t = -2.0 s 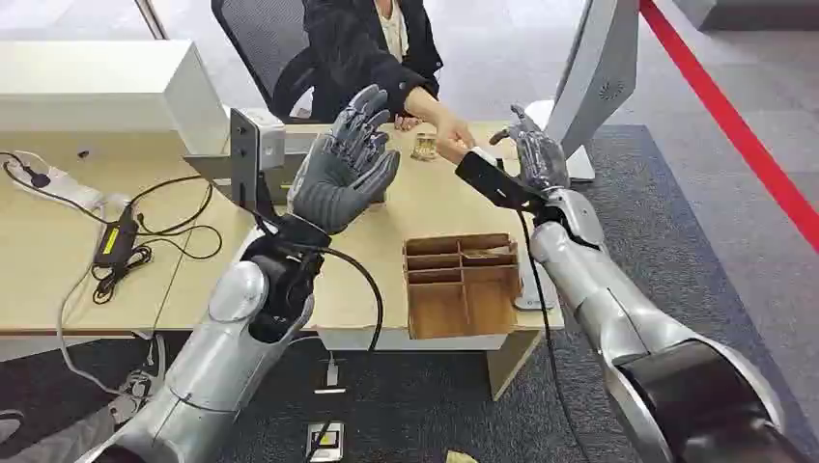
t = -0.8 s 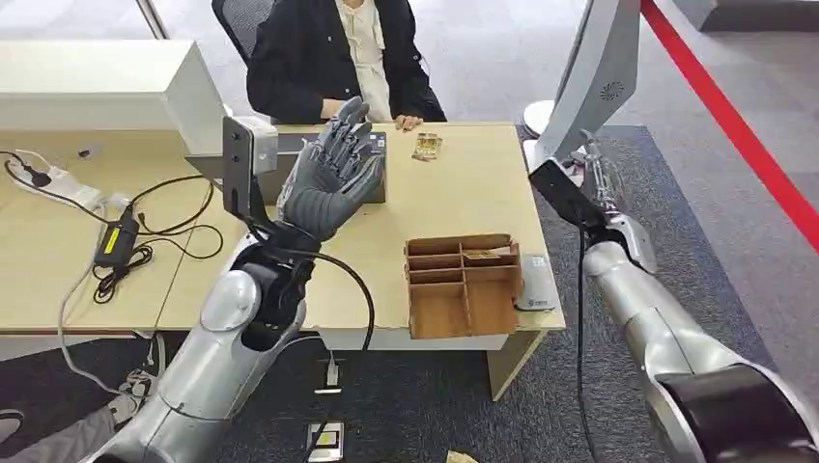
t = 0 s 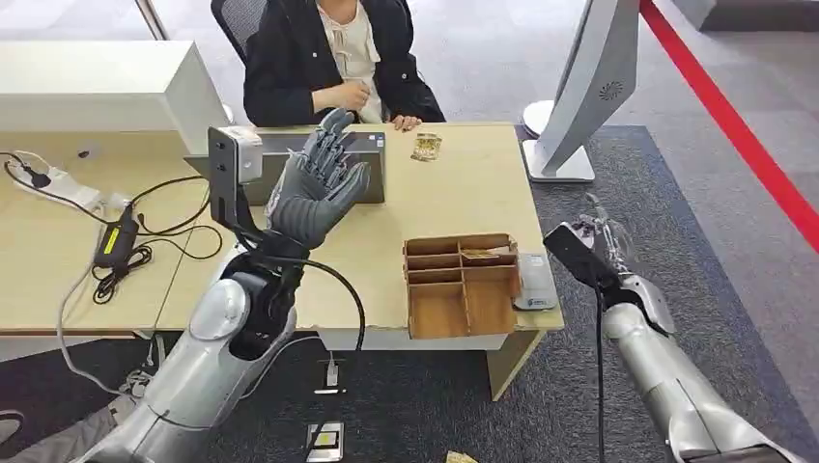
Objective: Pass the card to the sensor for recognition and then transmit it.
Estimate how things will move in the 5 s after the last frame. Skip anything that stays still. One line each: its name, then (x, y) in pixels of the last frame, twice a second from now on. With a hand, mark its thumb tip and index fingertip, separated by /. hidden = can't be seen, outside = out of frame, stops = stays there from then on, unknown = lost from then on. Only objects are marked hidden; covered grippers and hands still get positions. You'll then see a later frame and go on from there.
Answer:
white and gold card: (582, 234) (557, 253) (569, 267) (570, 282) (566, 289) (561, 289) (570, 241) (576, 171) (537, 141) (500, 123) (466, 125)
left robot hand: (365, 166)/(349, 115) (371, 169)/(357, 118) (370, 174)/(358, 123) (374, 189)/(362, 134) (376, 205)/(365, 147) (370, 209)/(358, 150) (373, 193)/(362, 133) (387, 173)/(377, 112) (420, 189)/(414, 119) (438, 197)/(434, 124) (433, 193)/(427, 124)
right robot hand: (580, 238)/(577, 223) (553, 256)/(546, 242) (566, 269)/(561, 255) (567, 284)/(561, 271) (562, 291)/(556, 278) (557, 291)/(552, 279) (564, 244)/(558, 232) (569, 176)/(562, 163) (536, 148)/(529, 133) (510, 132)/(509, 108) (496, 137)/(509, 90)
human hand on the left: (366, 88)/(367, 100) outside outside outside outside (348, 110)/(346, 123) stops
human hand on the right: (394, 120)/(395, 128) (390, 120)/(395, 129) (392, 120)/(395, 129) (391, 120)/(395, 129) (390, 121)/(395, 129) (390, 121)/(395, 130) (395, 109)/(403, 120) (411, 93)/(422, 107) (460, 100)/(473, 114) (480, 105)/(493, 118) (454, 109)/(464, 120)

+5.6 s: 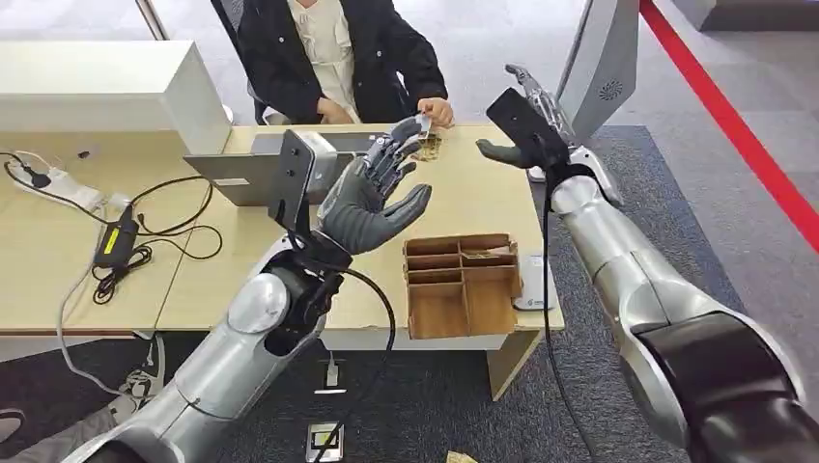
white and gold card: (424, 127) (421, 149) (421, 153) (424, 147) (435, 134) (438, 119) (436, 126) (435, 131) (435, 132) (432, 137) (428, 146)
left robot hand: (427, 189)/(420, 124) (404, 182)/(392, 121) (385, 182)/(372, 121) (383, 187)/(372, 124) (375, 171)/(374, 119) (362, 170)/(377, 121) stops
right robot hand: (479, 143)/(508, 68) (489, 195)/(513, 122) (499, 261)/(512, 185) (500, 262)/(500, 189) (484, 266)/(472, 201) (468, 274)/(450, 211) (462, 278)/(448, 213) (460, 280)/(450, 215) (466, 279)/(458, 216) (475, 275)/(469, 214) (484, 273)/(482, 212)
human hand on the right: (422, 114)/(430, 121) (415, 131)/(426, 138) (417, 138)/(430, 143) (417, 133)/(431, 138) (424, 128)/(439, 133) (424, 121)/(442, 125) (422, 125)/(440, 131) (421, 128)/(439, 135) (421, 129)/(438, 137) (420, 132)/(436, 141) (417, 140)/(432, 148)

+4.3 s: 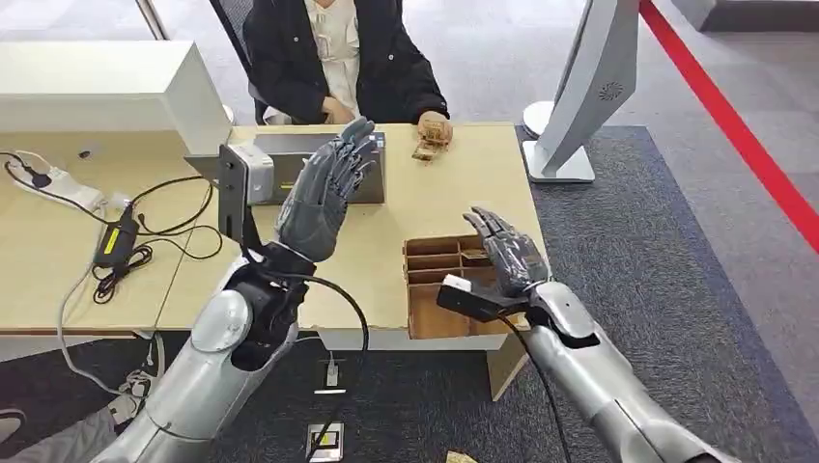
white and gold card: (434, 133) (430, 143) (425, 152) (424, 153) (433, 141) (431, 134) stops
left robot hand: (356, 174)/(371, 124) (359, 173)/(375, 122) (362, 172)/(379, 120) (371, 176)/(389, 124) (380, 185)/(401, 133) (380, 189)/(401, 137) (388, 193)/(409, 142) (391, 194)/(412, 143) (386, 189)/(407, 138) (383, 187)/(403, 136) (382, 186)/(401, 135)
right robot hand: (471, 276)/(465, 215) (481, 274)/(477, 213) (490, 271)/(489, 211) (494, 269)/(493, 207) (491, 265)/(488, 203) (489, 262)/(481, 224) (490, 260)/(488, 236) (490, 258)/(491, 232) (488, 256)/(490, 205) (489, 254)/(490, 187) (495, 243)/(504, 167)
human hand on the right: (421, 129)/(438, 138) (418, 137)/(434, 145) (416, 144)/(430, 152) (415, 145)/(429, 151) (420, 134)/(438, 141) stops

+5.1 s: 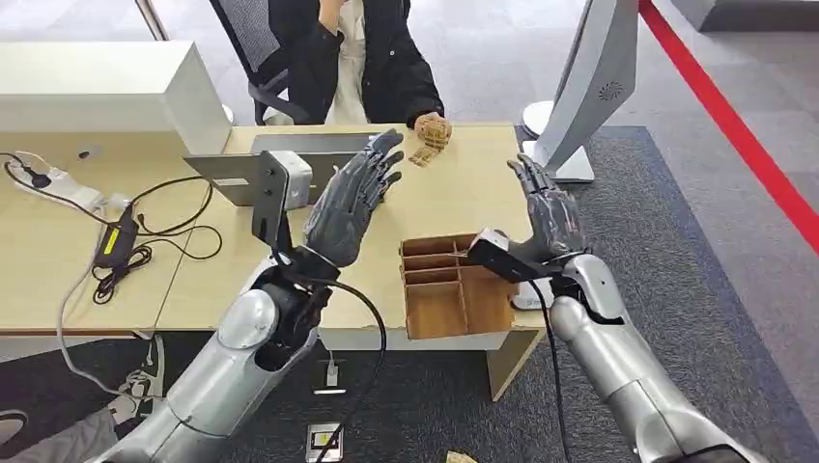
white and gold card: (434, 132) (430, 143) (428, 146) (426, 151) (424, 152) stops
right robot hand: (496, 240)/(508, 162) (495, 247)/(504, 171) (499, 254)/(509, 181) (499, 257)/(507, 187) (491, 258)/(493, 188) (482, 263)/(475, 203) (473, 261)/(463, 197) (470, 263)/(459, 202) (468, 266)/(456, 209) (468, 269)/(456, 215) (482, 265)/(473, 211)
human hand on the right: (418, 129)/(438, 137) (417, 137)/(435, 143) (417, 139)/(434, 144) (415, 142)/(433, 148) stops

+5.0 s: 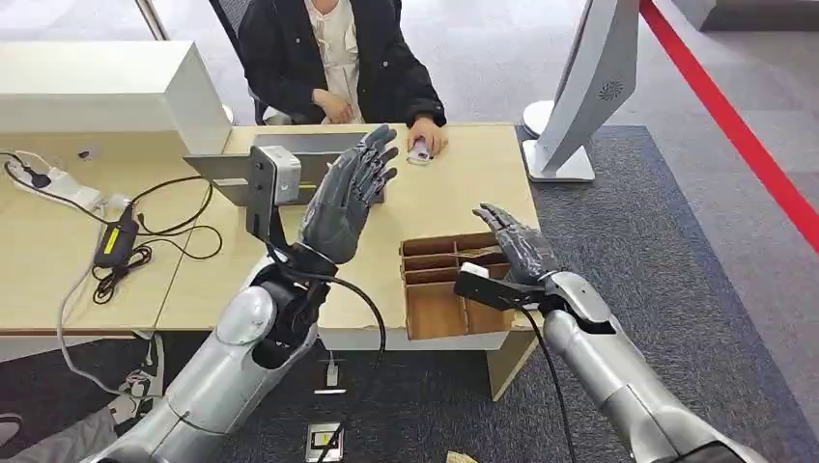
gold patterned card: (479, 255) (479, 255) (479, 255) (479, 255) (479, 255) (476, 253) (484, 185) (478, 167) (473, 148) (467, 129) (448, 137)
left robot hand: (375, 182)/(394, 132) (379, 182)/(398, 132) (384, 182)/(404, 132) (390, 182)/(411, 132) (394, 184)/(417, 136) (393, 184)/(417, 137) (409, 174)/(413, 134) (420, 178)/(421, 130) (431, 182)/(428, 126) (442, 185)/(435, 121) (415, 181)/(403, 120)
right robot hand: (482, 265)/(473, 211) (484, 265)/(475, 212) (481, 264)/(470, 211) (476, 262)/(466, 214) (472, 258)/(466, 240) (470, 257)/(462, 246) (490, 183)/(482, 173) (485, 168)/(477, 153) (479, 154)/(472, 134) (473, 139)/(467, 115) (495, 141)/(514, 110)
human hand on the right: (409, 146)/(427, 151) (409, 146)/(427, 151) (409, 146)/(427, 151) (410, 146)/(428, 151) (411, 146)/(429, 151) (411, 146)/(429, 151) (413, 136)/(434, 141) (429, 124)/(444, 136) (444, 113)/(454, 130) (459, 102)/(465, 125) (442, 115)/(450, 131)

